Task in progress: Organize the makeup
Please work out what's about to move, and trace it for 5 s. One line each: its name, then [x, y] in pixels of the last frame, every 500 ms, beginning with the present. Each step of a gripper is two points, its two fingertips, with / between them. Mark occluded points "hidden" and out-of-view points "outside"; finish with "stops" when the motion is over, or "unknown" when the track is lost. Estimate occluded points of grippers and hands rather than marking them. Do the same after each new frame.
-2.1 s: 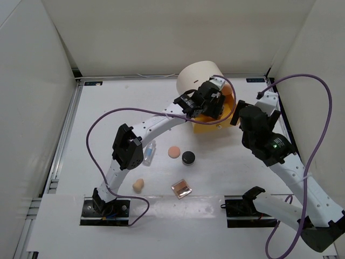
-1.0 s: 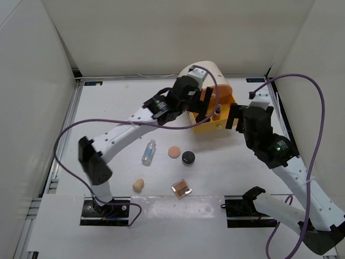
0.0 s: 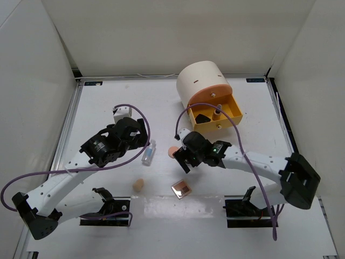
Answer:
round black jar: [188, 158] [188, 158] hidden hidden hidden hidden [229, 115] stops
square eyeshadow palette: [182, 189] [182, 189] [182, 189] [182, 189] [182, 189] [182, 189] [182, 189] [182, 189] [182, 189] [182, 190] [184, 182]
robot's left gripper: [127, 140]/[146, 136] [123, 143]/[142, 139] [125, 144]/[144, 141] [133, 143]/[152, 142] [142, 144]/[160, 145] [155, 147]/[171, 151] [165, 151]/[181, 156] [171, 158]/[186, 165] [177, 179]/[188, 191] [181, 183]/[189, 195] [179, 171]/[190, 182]
robot's right gripper: [182, 165]/[196, 153] [182, 162]/[191, 154] [180, 141]/[191, 133] [205, 114]/[218, 110] [217, 111]/[230, 109] [215, 108]/[234, 105] [218, 102]/[237, 100] [223, 107]/[244, 107] [224, 115]/[244, 114] [225, 117]/[245, 116] [228, 116]/[248, 116]

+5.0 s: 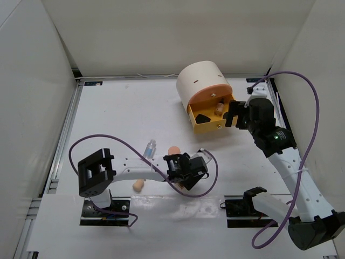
yellow drawer: [215, 114] [215, 114] [215, 114] [215, 114] [215, 114] [215, 114] [215, 114] [215, 112] [214, 106] [211, 103] [211, 100]
square eyeshadow palette: [184, 182] [192, 159] [200, 136] [205, 118] [205, 117] [205, 116] [205, 115] [206, 113] [205, 107] hidden hidden
robot's left gripper: [179, 171]/[190, 182] [195, 114]/[210, 123] [204, 107]/[216, 116] [202, 102]/[217, 113] [182, 72]/[199, 79] [180, 61]/[193, 66] [184, 63]/[189, 70] [187, 72]/[191, 79] [184, 70]/[187, 78] [183, 72]/[186, 80] [184, 74]/[186, 82]
robot's right gripper: [228, 116]/[248, 116] [248, 112]/[269, 120] [249, 113]/[270, 121] [246, 115]/[267, 122] [228, 128]/[249, 129] [216, 133]/[231, 130] [211, 134]/[225, 131] [210, 126]/[225, 123] [205, 118]/[219, 114] [212, 102]/[215, 101] [209, 97]/[217, 95]

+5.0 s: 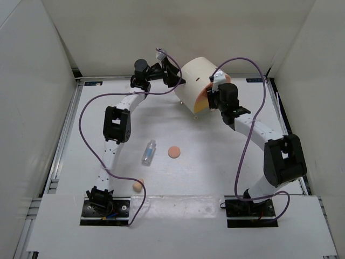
cream rounded makeup organizer: [202, 86] [202, 86] [202, 86] [201, 86] [201, 85] [201, 85] [202, 88] [203, 93] [204, 94] stops
yellow drawer: [211, 100] [211, 100] [211, 100] [211, 100] [210, 99] [210, 99] [210, 103] [210, 108] [210, 111] stops
grey-green drawer: [209, 109] [209, 109] [209, 109] [209, 109] [209, 108] [209, 108] [211, 114] [211, 120] [211, 122] [211, 124] [212, 126]
robot's left gripper: [184, 74]/[186, 82] [168, 76]/[171, 80] [148, 81]/[158, 86] [138, 96]/[151, 100] [134, 96]/[148, 101] [135, 98]/[149, 102] [134, 96]/[148, 101] [132, 100]/[147, 103] [130, 112]/[145, 112] [127, 118]/[143, 117] [126, 120]/[142, 119]
robot's right gripper: [209, 97]/[217, 95] [218, 107]/[235, 101] [210, 119]/[221, 114] [209, 111]/[218, 106] [209, 109]/[213, 107] [209, 108]/[212, 107] [213, 120]/[216, 119] [213, 129]/[216, 128] [211, 133]/[214, 133] [211, 137]/[214, 137] [204, 149]/[220, 145]

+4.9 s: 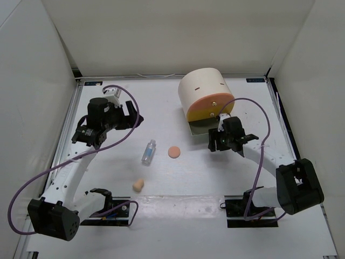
round peach powder puff: [174, 152] [174, 152] [174, 151] [175, 146] [193, 127] [203, 128] [204, 131] [204, 131] [204, 131] hidden hidden
beige makeup sponge: [139, 185] [139, 185] [139, 185] [139, 185] [139, 185] [139, 185] [139, 185] [141, 181] [143, 176] hidden hidden
robot's left gripper: [127, 119]/[142, 118] [120, 130]/[137, 127] [114, 152]/[130, 145] [115, 173]/[132, 164] [120, 181]/[136, 172] [125, 183]/[139, 175] [127, 185]/[142, 180] [134, 188]/[144, 185] [156, 169]/[158, 169] [204, 122]/[209, 124] [198, 117]/[215, 124]
robot's right gripper: [208, 147]/[221, 144] [181, 157]/[194, 147] [173, 154]/[182, 148] [175, 150]/[175, 150] [195, 123]/[196, 123] [198, 127]/[216, 122] [198, 125]/[216, 120] [203, 125]/[222, 121] [216, 121]/[236, 121] [233, 123]/[254, 128] [236, 125]/[257, 130]

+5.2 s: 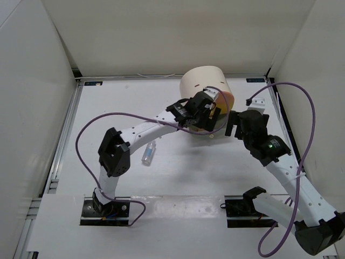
small clear bottle with blue label: [149, 153] [149, 153] [151, 153] [159, 151] [180, 141] [209, 123] [211, 123] [208, 121] stops
robot's left gripper: [195, 119]/[212, 126] [123, 134]/[143, 129] [114, 142]/[134, 136] [115, 143]/[135, 137] [120, 141]/[139, 135] [123, 137]/[143, 134] [128, 128]/[147, 125] [132, 120]/[150, 117] [154, 80]/[169, 81] [173, 72]/[175, 78] [180, 71]/[181, 81]
robot's right gripper: [230, 126]/[251, 128] [174, 141]/[191, 133] [147, 145]/[163, 144] [152, 151]/[160, 150] [171, 129]/[177, 123] [200, 122]/[203, 114] [202, 126]/[204, 118] [200, 129]/[205, 113] [205, 121]/[221, 110] [209, 146]/[226, 139] [204, 153]/[220, 149]

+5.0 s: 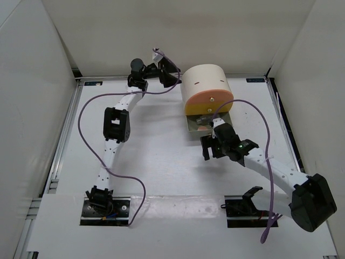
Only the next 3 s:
yellow drawer: [209, 108] [209, 108] [210, 106] [210, 103] stops
grey-green drawer: [210, 124] [210, 122] [210, 116] [210, 112] stops
round peach powder puff: [203, 128] [203, 128] [204, 121] hidden hidden hidden hidden
robot's left gripper: [180, 71]/[181, 81] [184, 72]/[185, 83] [185, 73]/[186, 84] [185, 73]/[186, 84] [181, 77]/[182, 86] [137, 65]/[147, 66] [106, 123]/[123, 116]
robot's right gripper: [204, 153]/[220, 149] [209, 137]/[214, 136] [211, 127]/[214, 127] [201, 111]/[215, 113] [200, 111]/[217, 115] [226, 119]/[243, 126] [247, 124]/[263, 135]

